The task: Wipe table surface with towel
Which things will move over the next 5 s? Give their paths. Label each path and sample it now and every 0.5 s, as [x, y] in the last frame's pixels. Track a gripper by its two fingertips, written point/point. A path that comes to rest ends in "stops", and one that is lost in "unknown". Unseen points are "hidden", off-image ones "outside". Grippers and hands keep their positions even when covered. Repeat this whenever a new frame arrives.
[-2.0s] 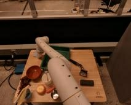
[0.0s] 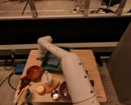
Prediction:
small light gray towel: [39, 57] [39, 57] [38, 57] [38, 57] [36, 58] [33, 58] [31, 58] [31, 62] [34, 63] [37, 63] [36, 61]
green plastic bin: [56, 59] [56, 59] [56, 59] [57, 59] [57, 59] [57, 59] [57, 59] [57, 59] [58, 59] [59, 59] [59, 59]
blue-gray sponge: [53, 62] [53, 62] [53, 62] [54, 62] [54, 62] [54, 62] [54, 62] [54, 62] [55, 62] [56, 62] hidden
robot's right gripper: [39, 58]/[39, 57] [40, 58]/[39, 57] [39, 58]/[39, 57] [39, 58]/[39, 57] [38, 60]/[37, 60] [36, 60]/[36, 59] [32, 61]/[32, 60] [32, 65]/[31, 65] [36, 68]/[35, 67] [40, 65]/[40, 64] [40, 62]/[40, 61]

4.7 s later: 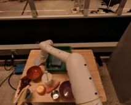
small light gray towel: [38, 62] [36, 60] [34, 59] [32, 60] [32, 63] [33, 65] [38, 64] [41, 63] [39, 61] [36, 59] [33, 59]
green plastic bin: [59, 59] [59, 59] [59, 59] [59, 59] [59, 59] [59, 59] [61, 59] [62, 59] stops
blue-gray sponge: [57, 62] hidden hidden hidden hidden [57, 62] [59, 62] [60, 63] hidden hidden hidden
robot's right gripper: [40, 64]/[40, 63] [40, 61]/[39, 60] [36, 59]/[36, 58] [34, 61]/[34, 60] [33, 65]/[32, 65] [35, 68]/[34, 67] [42, 68]/[42, 67] [44, 65]/[44, 64] [44, 60]/[44, 59] [38, 58]/[38, 57] [34, 61]/[33, 60]

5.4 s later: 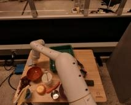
small light gray towel: [30, 63] [34, 64] [42, 64] [40, 61] [39, 59] [35, 59] [32, 61] [34, 64] [42, 65] [43, 63] [42, 59]
robot's right gripper: [32, 65]/[32, 64] [36, 68]/[36, 67] [45, 68]/[44, 67] [46, 63]/[46, 62] [42, 60]/[42, 59] [37, 59]/[36, 59] [33, 64]/[33, 63] [36, 68]/[36, 67] [44, 67]/[44, 66] [46, 63]/[45, 62] [44, 58]/[44, 57]

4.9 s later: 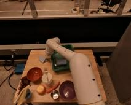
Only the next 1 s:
small light gray towel: [43, 59] [37, 57] [32, 60]
robot's right gripper: [45, 59]/[45, 58] [40, 58]/[39, 57] [33, 62]/[32, 61]

